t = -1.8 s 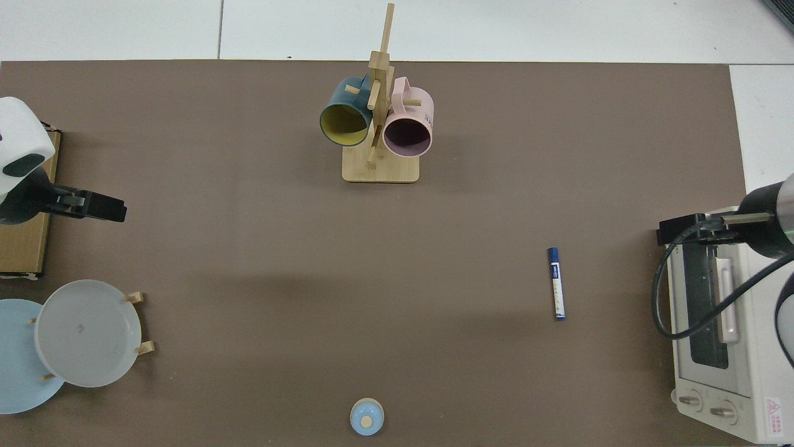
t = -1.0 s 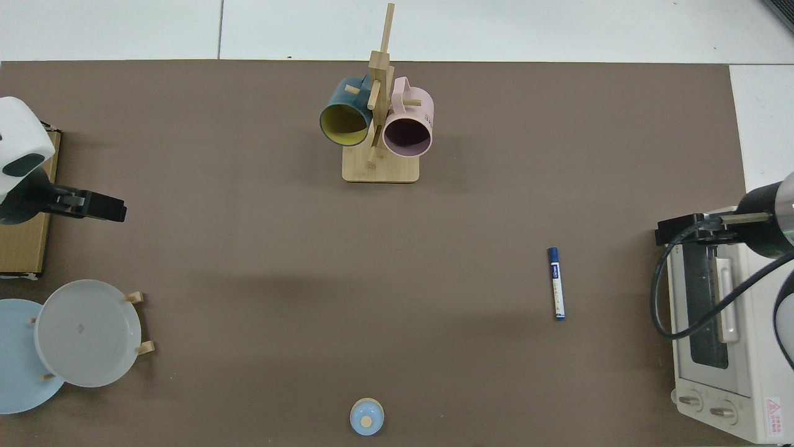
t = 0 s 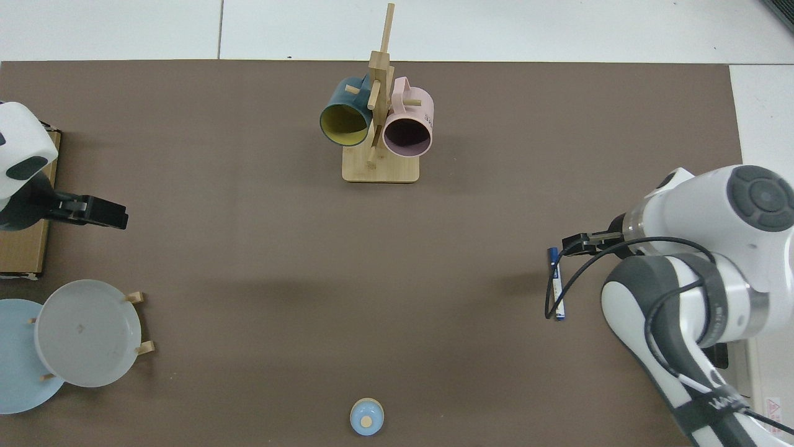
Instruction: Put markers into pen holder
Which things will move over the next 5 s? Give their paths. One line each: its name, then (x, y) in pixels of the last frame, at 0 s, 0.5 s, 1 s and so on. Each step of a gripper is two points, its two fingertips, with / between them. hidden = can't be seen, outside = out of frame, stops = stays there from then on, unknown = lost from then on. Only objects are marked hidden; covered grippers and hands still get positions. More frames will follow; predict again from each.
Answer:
white marker with blue cap: (557, 283) (557, 283) (557, 283) (557, 283) hidden (460, 271) (417, 248) (360, 215) (324, 223) stops
robot's left gripper: (122, 222)/(61, 215) (128, 223)/(67, 215) (156, 228)/(96, 217) (158, 240)/(105, 213) (157, 244)/(117, 201) (168, 243)/(147, 186) (211, 255)/(206, 195) (274, 272)/(274, 211) (288, 258)/(290, 201) (297, 232)/(298, 214) (298, 228)/(298, 216)
robot's right gripper: (617, 249)/(568, 252) (581, 273)/(538, 274) (578, 275)/(536, 275) (565, 274)/(544, 274) (558, 273)/(551, 273) (479, 265)/(473, 260) (422, 247)/(419, 238) (364, 223)/(363, 213) (336, 231)/(336, 221) stops

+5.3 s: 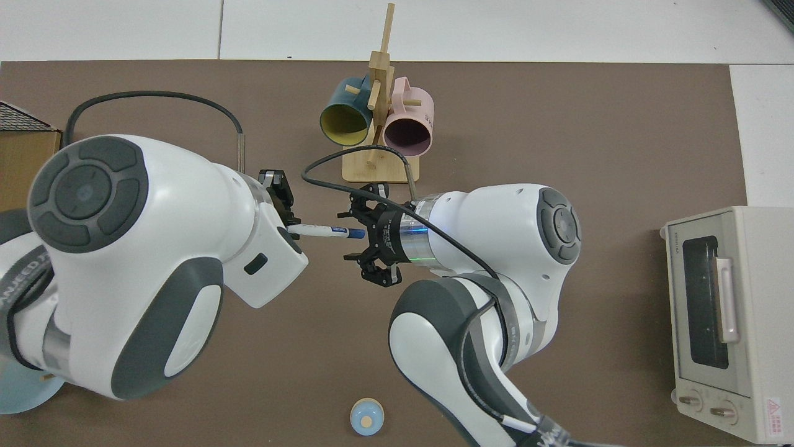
white marker with blue cap: (321, 230) (226, 232) (107, 226) (15, 231) hidden hidden hidden hidden hidden hidden hidden
robot's left gripper: (293, 235)/(294, 223) (198, 238)/(198, 226) (65, 233)/(64, 221) outside outside outside outside outside outside outside outside
robot's right gripper: (348, 255)/(342, 219) (449, 274)/(411, 237) (551, 243)/(499, 228) (653, 215)/(597, 216) (689, 230)/(629, 230) (696, 234)/(636, 233) stops

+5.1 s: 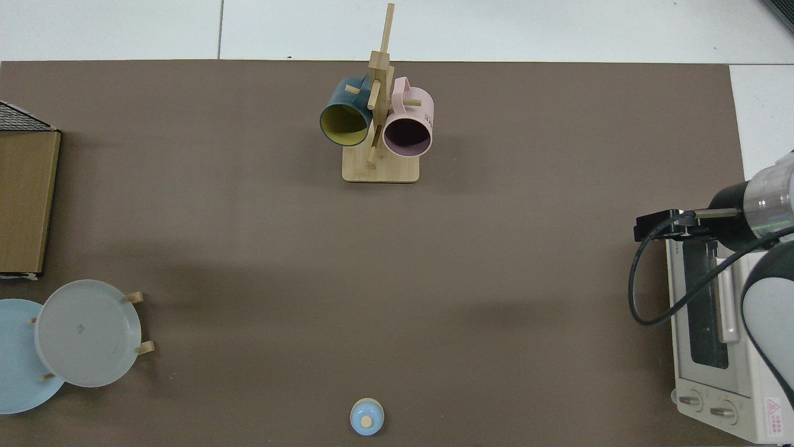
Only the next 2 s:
robot's left gripper: outside (124, 235)/(91, 190) (169, 213)/(117, 191) (143, 202)/(86, 193) (127, 225)/(63, 216)

